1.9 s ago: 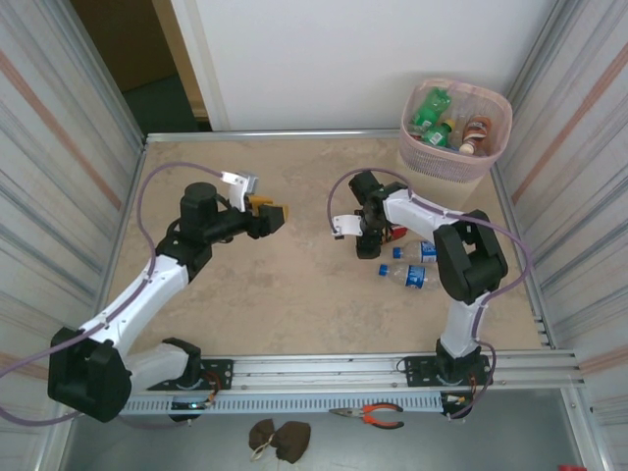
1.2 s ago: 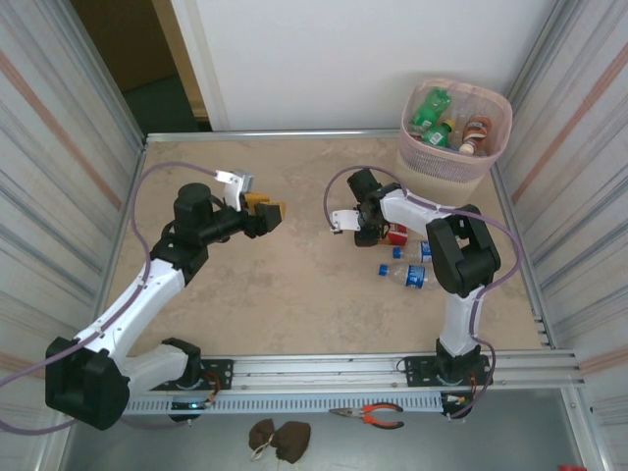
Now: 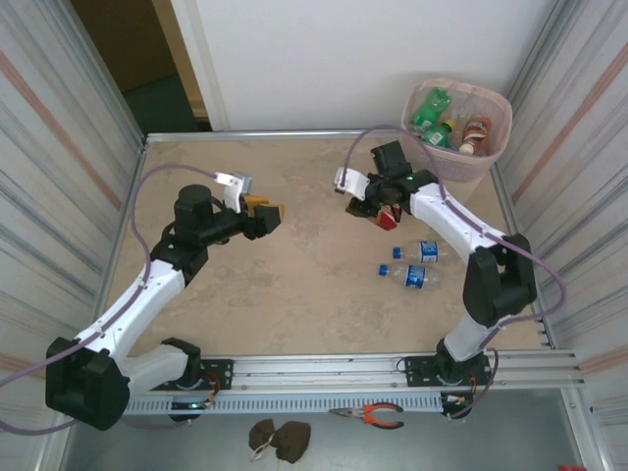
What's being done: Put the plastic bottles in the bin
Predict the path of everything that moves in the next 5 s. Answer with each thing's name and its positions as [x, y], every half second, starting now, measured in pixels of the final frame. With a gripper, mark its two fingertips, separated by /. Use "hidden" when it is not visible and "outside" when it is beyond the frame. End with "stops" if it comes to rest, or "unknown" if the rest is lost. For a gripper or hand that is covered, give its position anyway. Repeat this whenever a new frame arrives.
red-labelled tea bottle: [380, 215] [390, 174] [407, 128] [419, 106] [422, 118] [421, 124] [420, 128] stops
robot's left gripper: [269, 202]/[284, 209] [271, 203]/[286, 209] [273, 203]/[287, 209] [273, 204]/[287, 210] [271, 206]/[286, 211] [272, 206]/[286, 211] [272, 205]/[286, 211] [274, 207]/[287, 212] [276, 202]/[289, 208] [282, 202]/[294, 207] [285, 202]/[297, 206]
robot's right gripper: [348, 205]/[351, 195] [359, 150]/[366, 140] [417, 67]/[426, 66] [434, 65]/[441, 69] [431, 90]/[438, 95] [427, 94]/[441, 105] [421, 93]/[431, 99] [415, 116]/[420, 119] [424, 119]/[432, 123] [426, 176]/[436, 177] [380, 253]/[389, 238]

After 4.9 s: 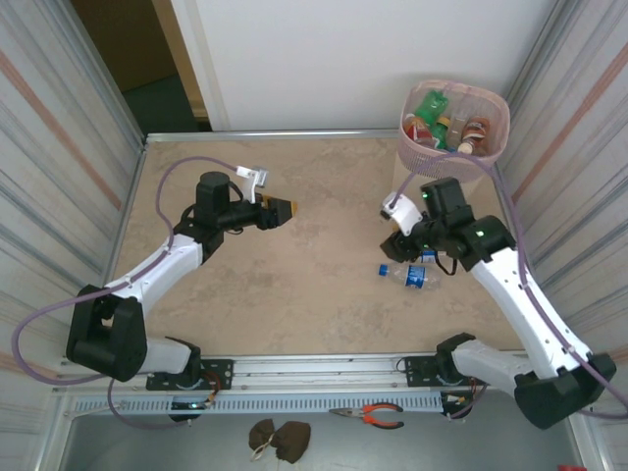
blue-labelled water bottle: [410, 276] [410, 276] [410, 276] [410, 276] [410, 275] [406, 270] [409, 241] [433, 189] [474, 135] [486, 133] [482, 142]
robot's left gripper: [285, 203]/[297, 207] [286, 202]/[297, 206] [285, 201]/[296, 205] [284, 200]/[296, 204] [283, 200]/[295, 204] [280, 199]/[291, 203] [279, 200]/[291, 204] [281, 199]/[292, 204] [281, 192]/[292, 197] [278, 191]/[290, 196] [276, 191]/[288, 195]
robot's right gripper: [384, 243]/[394, 231] [375, 276]/[382, 259] [374, 277]/[380, 259] [378, 279]/[383, 262] [379, 276]/[382, 265] [375, 262]/[378, 253] [377, 223]/[383, 216] [430, 136]/[440, 133] [502, 72]/[512, 75] [499, 97]/[508, 100] [486, 113]/[500, 118]

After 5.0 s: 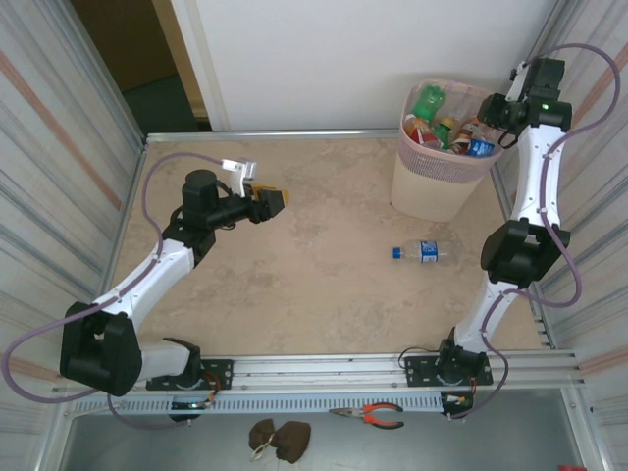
robot's right gripper: [486, 113]/[500, 118] [478, 114]/[500, 119] [485, 118]/[506, 122] [475, 136]/[486, 138] [447, 142]/[462, 142] [387, 210]/[400, 198] [368, 254]/[374, 236] [382, 261]/[386, 241] [395, 262]/[401, 245] [399, 256]/[402, 247] [387, 237]/[392, 229]

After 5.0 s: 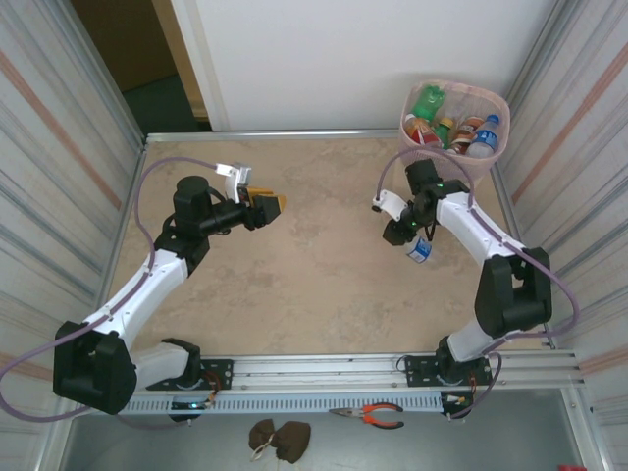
blue-labelled water bottle: [417, 247] [394, 212] [420, 140] [440, 116] [457, 122] [466, 126] [462, 128] stops
robot's left gripper: [273, 194]/[285, 200] [273, 194]/[285, 200] [273, 194]/[284, 200] [272, 194]/[283, 200] [273, 196]/[284, 201] [273, 196]/[284, 201] [272, 196]/[284, 201] [252, 198]/[277, 206] [230, 211]/[262, 216] [208, 221]/[242, 229] [194, 221]/[227, 226]
robot's right gripper: [387, 237]/[391, 229] [384, 185]/[389, 180] [428, 100]/[435, 101] [507, 54]/[512, 61] [503, 87]/[507, 95] [477, 96]/[487, 108] [473, 89]/[487, 99] [452, 135]/[484, 144] [434, 199]/[471, 200] [419, 225]/[451, 225] [421, 222]/[453, 226]

